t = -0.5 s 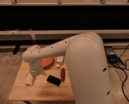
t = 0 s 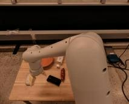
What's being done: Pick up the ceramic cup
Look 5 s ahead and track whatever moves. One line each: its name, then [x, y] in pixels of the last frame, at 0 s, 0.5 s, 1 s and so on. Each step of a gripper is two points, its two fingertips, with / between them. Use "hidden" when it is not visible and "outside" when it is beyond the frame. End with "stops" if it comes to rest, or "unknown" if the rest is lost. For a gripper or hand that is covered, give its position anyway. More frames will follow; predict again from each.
robot's right gripper: [32, 86]/[45, 76] [32, 86]/[45, 76] [32, 86]/[45, 76] [32, 86]/[45, 76] [32, 85]/[45, 75] [43, 78]/[57, 69] [55, 76]/[70, 69] [60, 79]/[75, 75] [62, 83]/[77, 80] [65, 85]/[77, 84] [70, 84]/[72, 84]

